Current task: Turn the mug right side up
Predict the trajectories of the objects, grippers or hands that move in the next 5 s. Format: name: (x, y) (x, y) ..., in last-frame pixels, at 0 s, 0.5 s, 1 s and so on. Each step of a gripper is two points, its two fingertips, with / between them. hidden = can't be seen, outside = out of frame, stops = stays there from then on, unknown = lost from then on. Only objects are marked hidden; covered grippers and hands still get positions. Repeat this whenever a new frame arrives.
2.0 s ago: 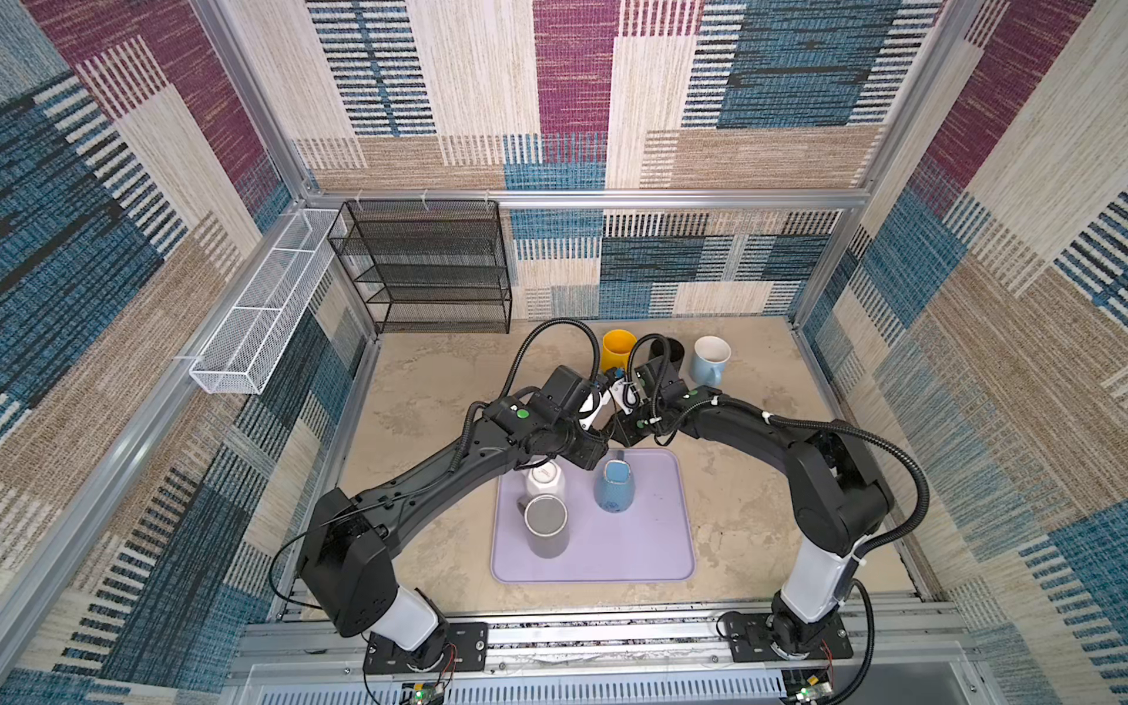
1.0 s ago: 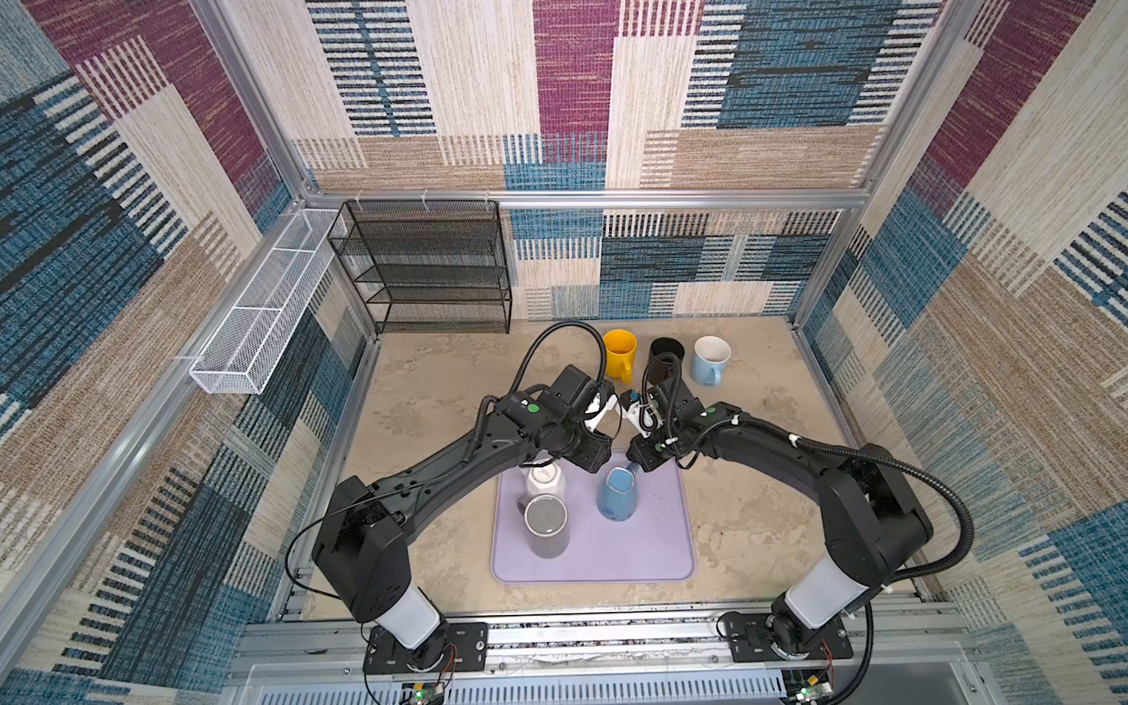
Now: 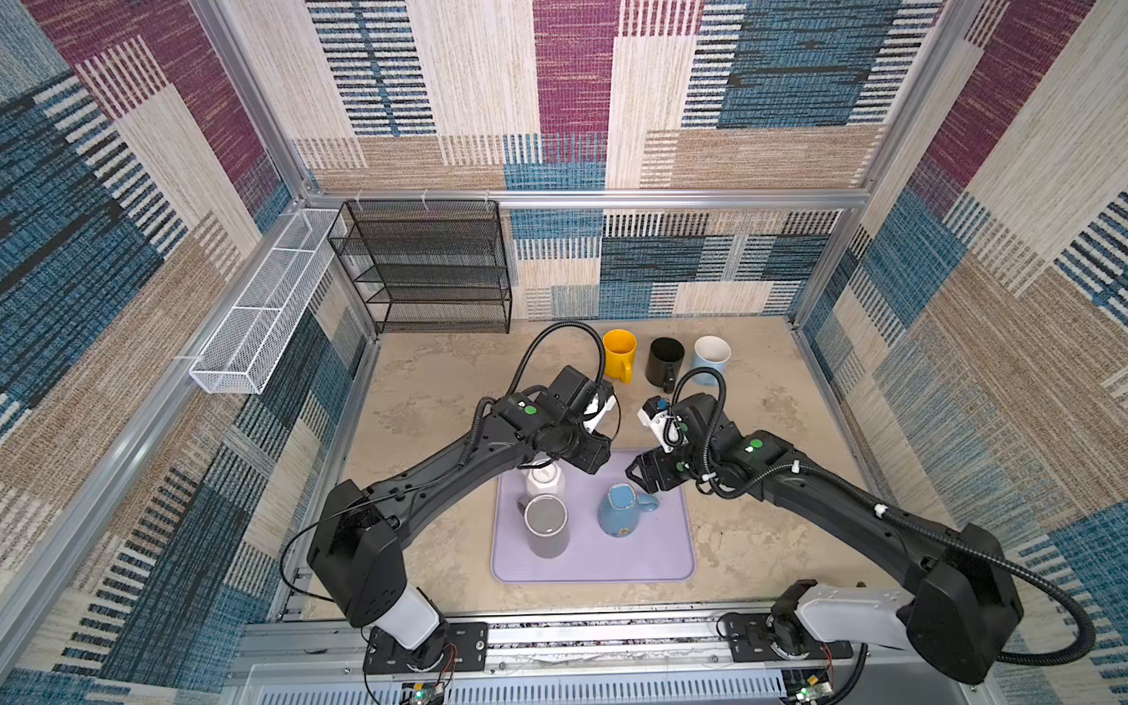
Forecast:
blue flowered mug: (620, 509) (619, 512) (617, 511) (599, 490) (602, 481) (600, 485) (598, 486) (596, 484) (594, 481) stops
robot's left gripper: (586, 446)/(608, 459) (585, 446)/(607, 459) (582, 447)/(604, 459) (576, 443)/(598, 456) (568, 444)/(590, 457) (566, 444)/(589, 456) (562, 441)/(585, 453) (545, 434)/(568, 445) stops
robot's right gripper: (627, 474)/(656, 461) (611, 501)/(640, 477) (608, 513)/(635, 488) (598, 480)/(617, 466) (594, 480)/(621, 462) (604, 496)/(628, 478) (609, 496)/(622, 486) (611, 494)/(624, 483) (615, 491)/(628, 477) (609, 488)/(621, 474) (607, 487)/(618, 475)

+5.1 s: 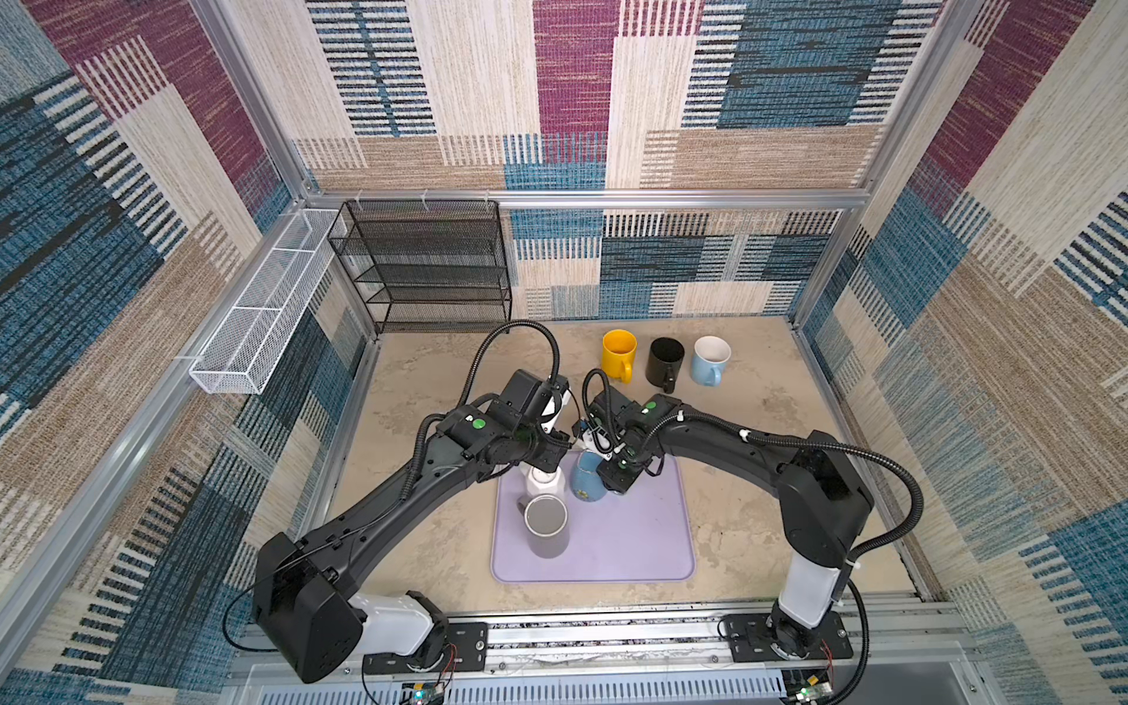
blue flowered mug: (590, 476) (590, 470) (592, 461) (598, 440) (600, 410) (593, 376) (583, 358) (575, 349) (572, 347) stops
robot's left gripper: (543, 439)/(566, 450) (543, 438)/(566, 450) (544, 437)/(567, 448) (540, 428)/(567, 439) (538, 420)/(567, 431) (543, 413)/(573, 420) (546, 402)/(568, 407) (548, 390)/(563, 396) (548, 378)/(559, 386) (552, 370)/(559, 377) (554, 365)/(560, 373)
robot's right gripper: (607, 487)/(617, 475) (607, 482)/(612, 476) (605, 481)/(609, 475) (607, 463)/(613, 459) (611, 431)/(617, 427) (601, 397)/(606, 393) (589, 377)/(592, 372) (586, 375)/(587, 370) (581, 375)/(582, 370) (579, 373)/(579, 368) (572, 373)/(572, 368)

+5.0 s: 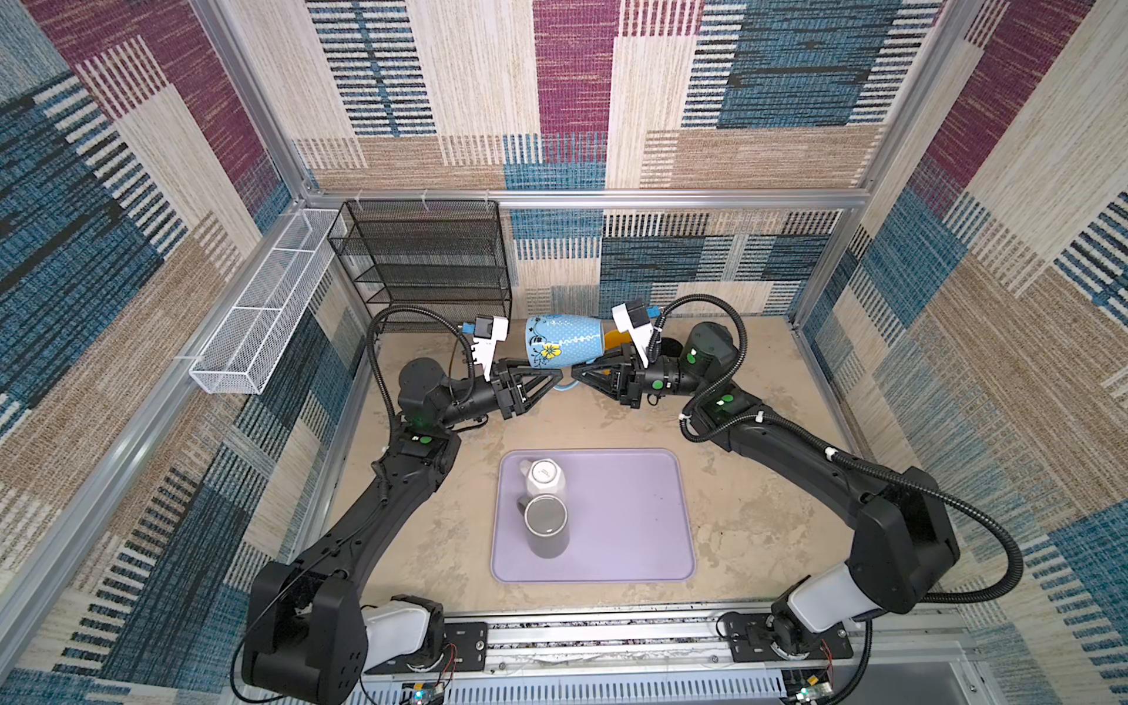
blue flowered mug: (566, 344) (562, 342) (563, 342) (564, 342) (565, 342) (562, 336) (559, 329) (557, 326) (543, 338) (552, 352) (566, 356)
robot's right gripper: (572, 373)/(572, 368) (569, 374)/(569, 369) (567, 380)/(566, 374) (567, 382)/(567, 376) (567, 382)/(566, 377) (565, 381)/(564, 374) (572, 389)/(572, 377) (593, 384)/(594, 374) (604, 377)/(607, 369) (613, 368)/(618, 363) (627, 371)/(632, 369)

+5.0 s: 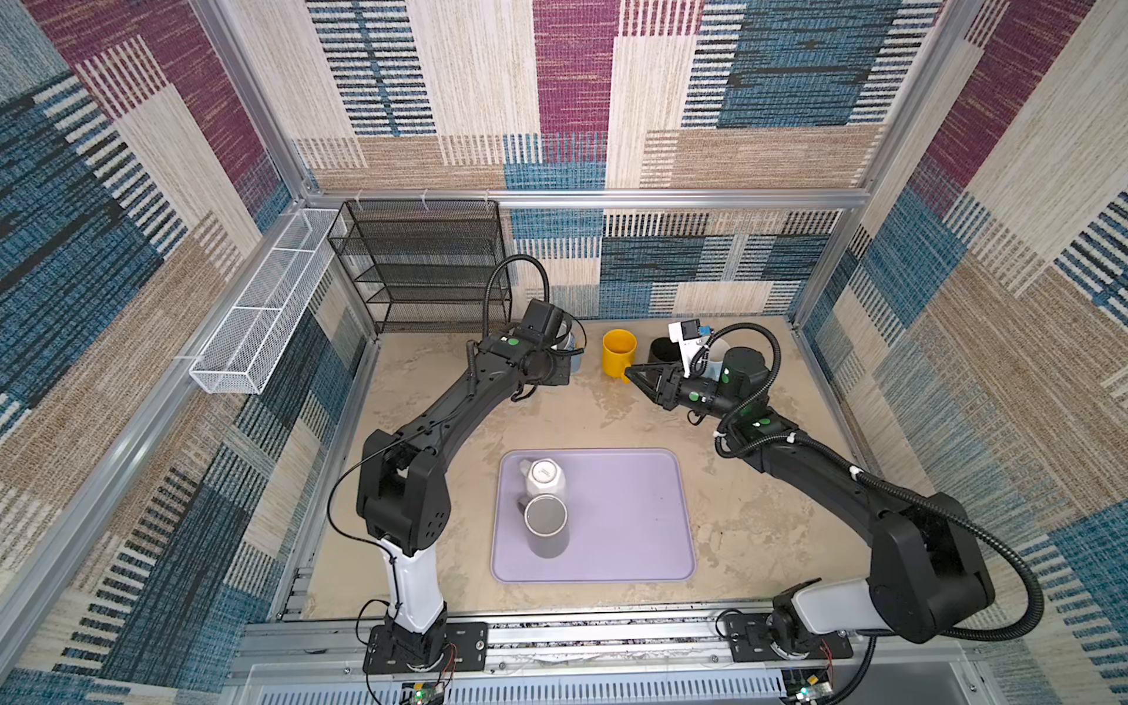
robot's left gripper: (553, 370)/(558, 370) (564, 369)/(569, 369) (566, 370)/(571, 371) (569, 373)/(574, 374) (567, 375)/(572, 376) (568, 377)/(572, 378) (570, 378)/(577, 378) (569, 379)/(579, 380) (569, 380)/(580, 380) stops

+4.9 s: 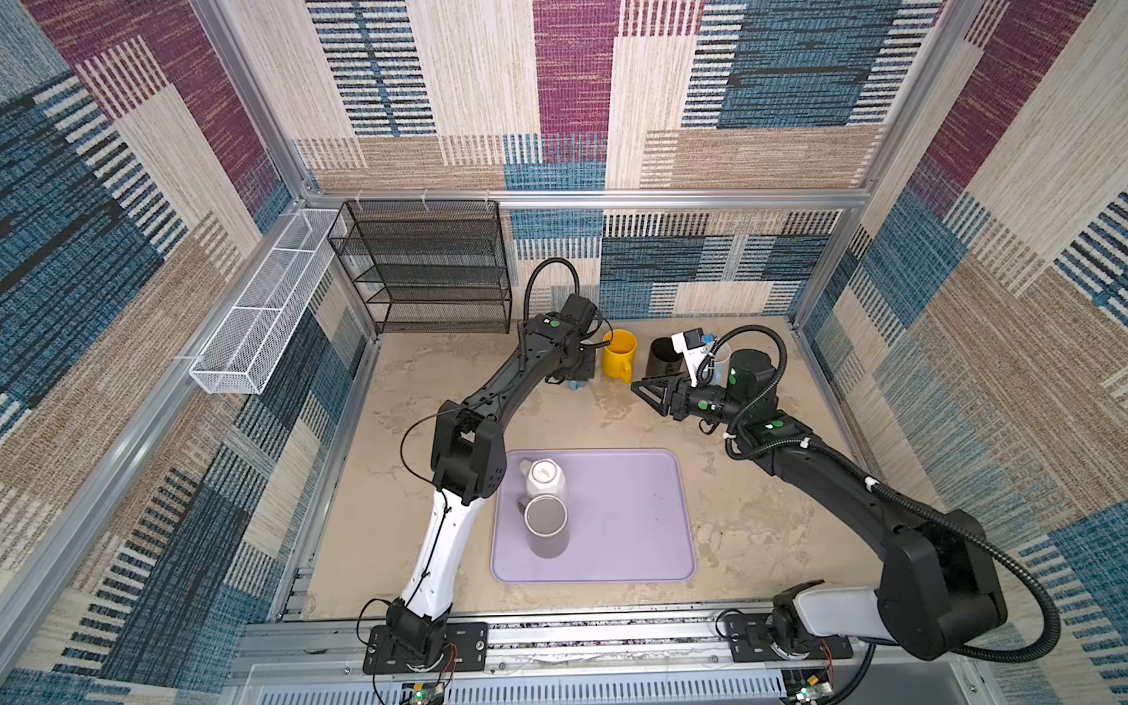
white mug: (545, 481) (545, 481) (545, 481) (545, 481) (545, 481) (545, 481) (548, 482) (551, 483) (562, 486) (575, 492) (578, 495)
robot's left gripper: (573, 373)/(585, 374) (570, 371)/(581, 372) (560, 374)/(572, 375) (537, 404)/(550, 406) (514, 448)/(526, 451) (507, 460)/(518, 463) (510, 472)/(519, 473) (520, 467)/(529, 469) (549, 456)/(557, 458) (587, 458)/(593, 461) (615, 474)/(620, 477)
robot's right gripper: (633, 385)/(642, 382) (631, 387)/(641, 384) (627, 389)/(637, 386) (623, 389)/(633, 386) (620, 388)/(628, 386) (620, 388)/(628, 385) (619, 387)/(627, 384) (618, 385)/(627, 382) (621, 393)/(630, 390) (632, 422)/(643, 419) (643, 448)/(655, 445)

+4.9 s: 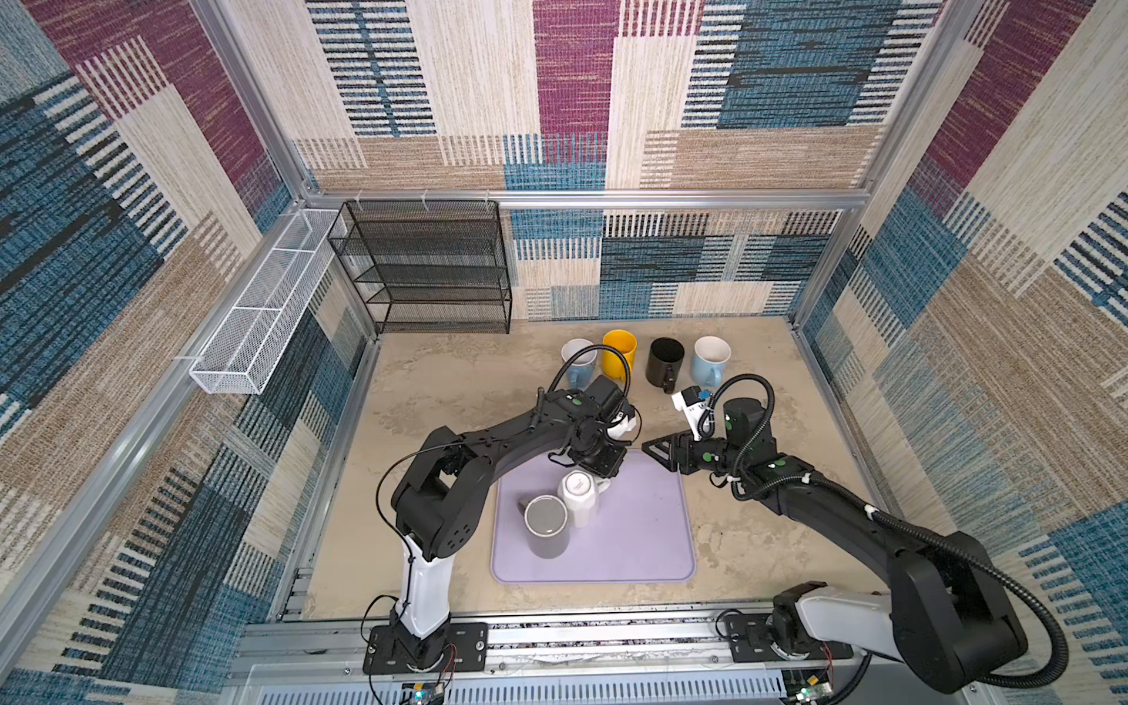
robot's left gripper: (612, 472)/(617, 474) (627, 485)/(630, 487) (616, 440)/(620, 442) (573, 432)/(577, 434) (552, 431)/(556, 433) (539, 427)/(543, 429) (537, 428)/(541, 429) (536, 429)/(541, 431) (527, 427)/(531, 428) (512, 430)/(517, 431) (511, 431)/(516, 432)
robot's right gripper: (642, 447)/(654, 444) (648, 448)/(660, 444) (631, 468)/(645, 459) (593, 482)/(612, 458) (583, 497)/(601, 465) (581, 506)/(597, 473) (588, 507)/(602, 480) (596, 507)/(603, 495) (591, 509)/(600, 496) stops

